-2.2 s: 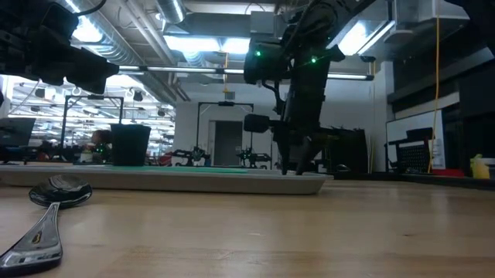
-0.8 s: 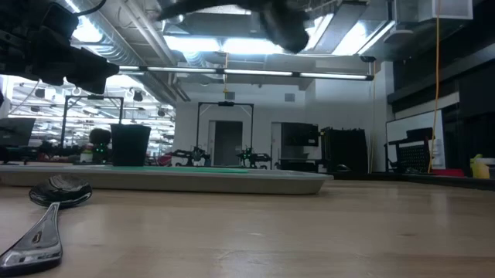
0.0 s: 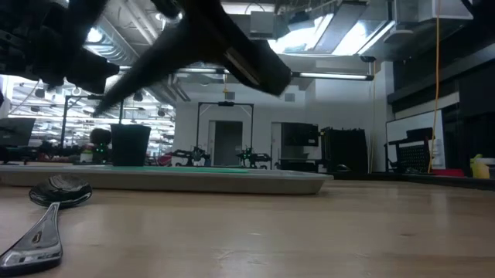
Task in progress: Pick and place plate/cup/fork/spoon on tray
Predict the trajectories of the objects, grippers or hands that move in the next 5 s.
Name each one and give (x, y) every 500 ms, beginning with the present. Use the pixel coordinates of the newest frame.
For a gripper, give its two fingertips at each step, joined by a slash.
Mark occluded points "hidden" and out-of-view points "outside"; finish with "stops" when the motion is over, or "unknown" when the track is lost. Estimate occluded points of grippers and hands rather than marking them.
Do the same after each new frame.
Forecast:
metal spoon: (48, 224) (48, 224) (59, 224) (96, 223) (139, 225) (156, 225) (156, 225) (156, 225) (261, 217) (279, 205) (277, 203)
right gripper: (56, 83)/(94, 115) (19, 117)/(56, 139) (12, 185)/(44, 198) (56, 199)/(90, 207) (93, 179)/(128, 186) (110, 193)/(152, 199) (124, 183)/(169, 188) (54, 214)/(114, 222) (197, 233)/(242, 233) (279, 179)/(293, 176) (286, 180)/(292, 179)

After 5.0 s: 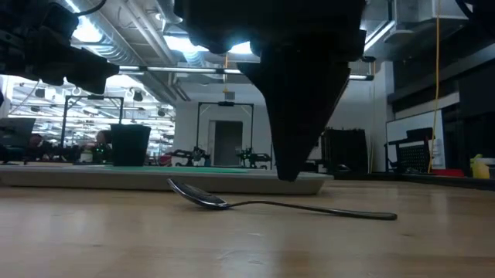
right gripper: (286, 180)/(292, 179) (277, 150)/(282, 149) (273, 103)/(277, 103) (279, 122)/(283, 122) (263, 105)/(266, 107) (259, 118)/(263, 121) (268, 149)/(273, 152) (269, 144)/(274, 148) (268, 145)/(275, 149) (269, 175)/(271, 175) (270, 205)/(267, 202)

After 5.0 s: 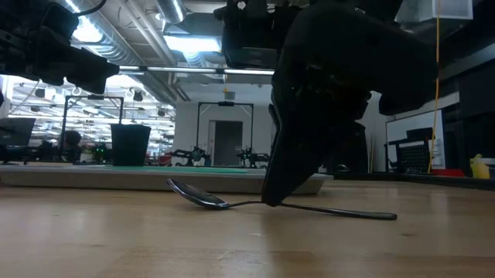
metal spoon: (277, 203) (275, 204) (258, 152) (259, 112) (263, 153) (272, 172) stops
right gripper: (270, 205)/(267, 202) (273, 213)/(272, 209) (252, 159)/(255, 158) (253, 115)/(257, 115) (261, 154)/(265, 154) (270, 173)/(274, 173) (270, 175)/(276, 175) (268, 175)/(275, 175) (271, 122)/(277, 123) (321, 119)/(326, 121) (360, 125)/(364, 127)

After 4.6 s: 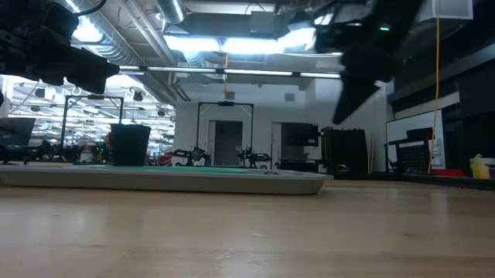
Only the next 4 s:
right gripper: (333, 122)/(338, 124) (367, 125)/(371, 128) (393, 128)/(396, 131) (389, 103)/(392, 107) (389, 86)/(391, 88) stops

